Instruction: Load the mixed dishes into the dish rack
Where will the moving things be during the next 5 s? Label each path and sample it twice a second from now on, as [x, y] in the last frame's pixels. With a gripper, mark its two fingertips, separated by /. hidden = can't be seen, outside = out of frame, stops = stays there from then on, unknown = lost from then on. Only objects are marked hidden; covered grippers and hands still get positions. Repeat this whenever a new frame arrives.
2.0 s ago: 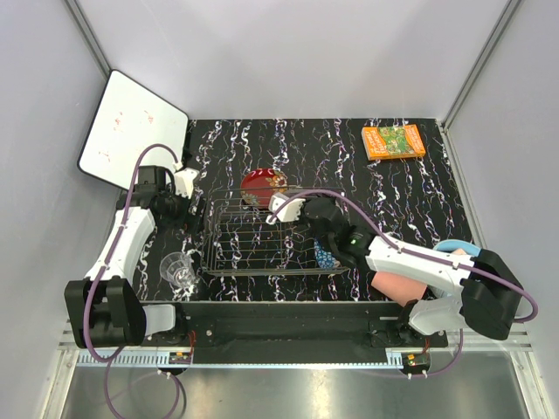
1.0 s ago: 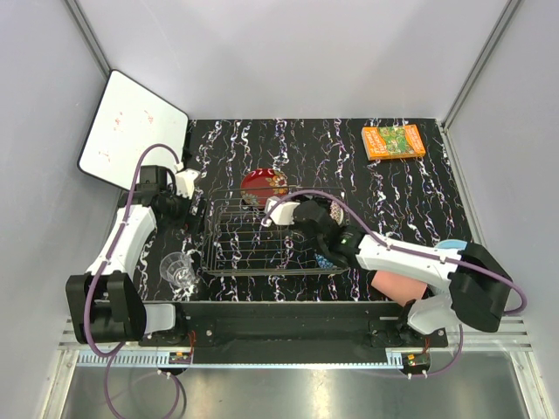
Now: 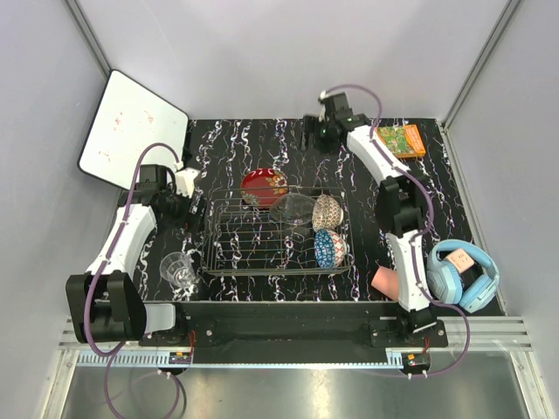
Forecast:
red floral plate: [264, 188] [264, 188] [264, 188] [264, 188] [261, 185] [265, 175] [272, 152] [287, 156] [310, 188] [308, 210] [293, 217]
right gripper: [303, 149]/[319, 155] [291, 166]/[308, 177] [287, 168]/[300, 181] [280, 174]/[289, 183] [279, 177]/[285, 183] [283, 166]/[286, 170] [290, 142]/[292, 145] [306, 144]/[308, 148] [330, 171]/[332, 176] [326, 200]/[328, 204] [304, 222]/[304, 216]

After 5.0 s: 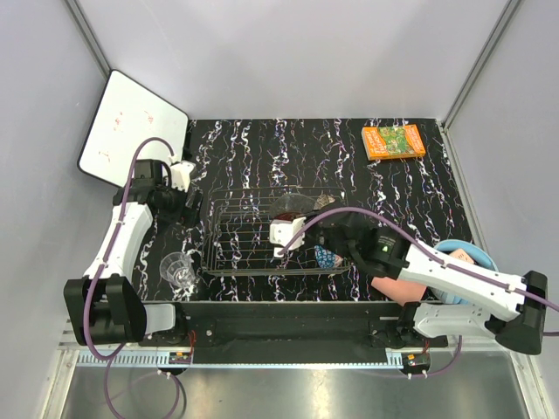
red floral plate: [293, 217] [293, 218] [293, 225] [291, 232] [291, 238] hidden hidden [293, 238] stops
clear drinking glass: [177, 269] [177, 269] [177, 269] [177, 269] [177, 269] [177, 269] [177, 269] [177, 269] [177, 269] [179, 267] [184, 256]
left gripper: [193, 226]/[183, 225] [193, 226]/[183, 225] [193, 226]/[183, 225] [193, 226]/[183, 225] [193, 226]/[183, 225] [193, 227]/[183, 226] [190, 228]/[181, 227] [172, 242]/[160, 239] [178, 265]/[166, 264] [177, 264]/[167, 262] [178, 252]/[170, 252]
right gripper: [304, 222]/[304, 216] [302, 222]/[302, 216] [300, 227]/[300, 222] [298, 235]/[298, 230] [295, 242]/[295, 236] [295, 244]/[295, 234] [298, 247]/[298, 230] [293, 222]/[290, 207] [312, 219]/[306, 202] [312, 219]/[306, 202] [305, 214]/[301, 199]

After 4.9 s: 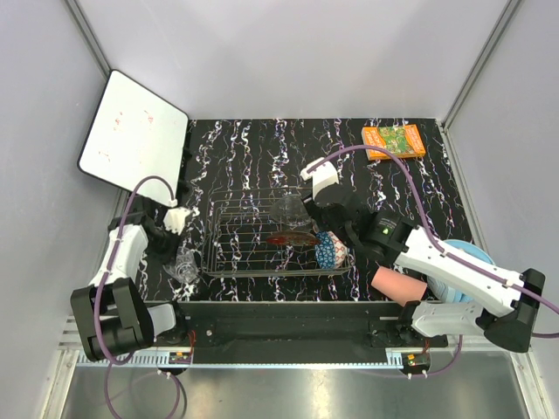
clear drinking glass: [181, 265] [195, 225] [206, 191] [209, 187] [214, 182] [218, 182] [220, 183] [220, 177] [220, 164] [235, 205] [237, 214]
left gripper: [176, 263]/[168, 261] [184, 218]/[179, 223] [190, 181]/[188, 191] [191, 177]/[189, 186] [196, 171]/[195, 180] [202, 170]/[200, 179] [202, 168]/[200, 183] [192, 171]/[188, 185] [174, 180]/[166, 183] [170, 200]/[161, 204] [172, 208]/[163, 211]
right gripper: [312, 219]/[306, 202] [282, 197]/[286, 192] [257, 177]/[266, 184] [249, 172]/[248, 184] [234, 178]/[235, 191] [222, 184]/[226, 196] [220, 184]/[224, 193] [219, 180]/[224, 187] [218, 172]/[222, 176] [229, 214]/[242, 206] [231, 223]/[246, 214]

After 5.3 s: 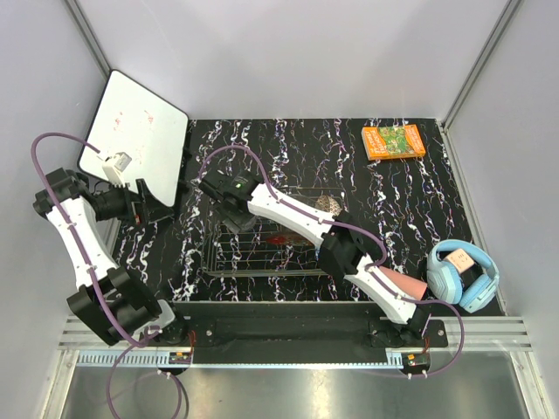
left gripper: [173, 212]/[164, 215] [173, 212]/[164, 215] [174, 212]/[165, 215] [175, 213]/[166, 216] [174, 212]/[165, 214] [172, 206]/[163, 209] [174, 204]/[165, 208] [174, 202]/[165, 206] [188, 205]/[178, 208] [293, 232]/[274, 233] [350, 258]/[336, 249]
right gripper: [231, 226]/[247, 217] [229, 229]/[245, 220] [226, 241]/[249, 223] [229, 239]/[251, 221] [271, 220]/[288, 209] [369, 220]/[396, 232] [374, 256]/[403, 270] [360, 259]/[395, 277] [362, 246]/[391, 277] [406, 187]/[421, 203] [463, 211]/[472, 185]

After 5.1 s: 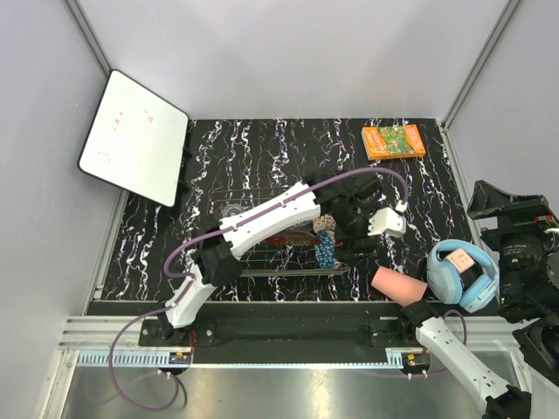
pink cup: [399, 286] [399, 286] [399, 287] [400, 287] [400, 286] [395, 276] [386, 244] [357, 223] [339, 202] [333, 203] [325, 202]
left gripper: [356, 261]/[342, 251] [393, 281]/[383, 267] [399, 285]/[392, 271] [399, 289]/[396, 273] [397, 288]/[395, 274] [392, 272]/[392, 266] [377, 245]/[377, 235] [349, 227]/[347, 214] [330, 210]/[327, 195] [324, 210]/[322, 196] [317, 208]/[314, 195]
right gripper: [469, 214]/[477, 183] [464, 224]/[470, 190] [474, 236]/[478, 199] [476, 238]/[482, 199] [478, 241]/[484, 202] [470, 236]/[475, 200] [444, 221]/[446, 188] [418, 217]/[416, 191] [355, 197]/[364, 203] [344, 200]/[353, 206] [344, 204]/[353, 208]

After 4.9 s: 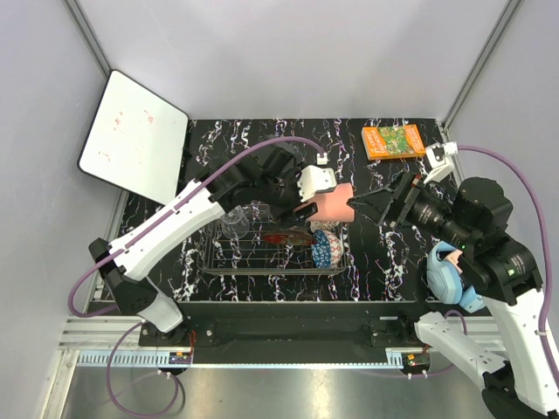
pink cup: [325, 203] [325, 200] [323, 198] [313, 197] [287, 185] [285, 166] [280, 160] [270, 165] [242, 183] [225, 225] [224, 250]
left gripper: [317, 209]/[314, 196] [316, 207]/[314, 193] [307, 203]/[307, 188] [269, 192]/[280, 173] [251, 157]/[243, 159] [255, 157]/[249, 156] [271, 165]/[267, 156] [262, 171]/[259, 160] [234, 192]/[236, 175] [215, 231]/[225, 214] [218, 254]/[232, 239]
right gripper: [348, 202]/[356, 207] [336, 204]/[345, 208] [327, 199]/[335, 203] [320, 193]/[327, 197] [299, 176]/[306, 180] [299, 158]/[306, 163] [294, 152]/[301, 157] [296, 153]/[304, 159] [307, 158]/[316, 167] [317, 166]/[326, 174] [322, 176]/[331, 183]

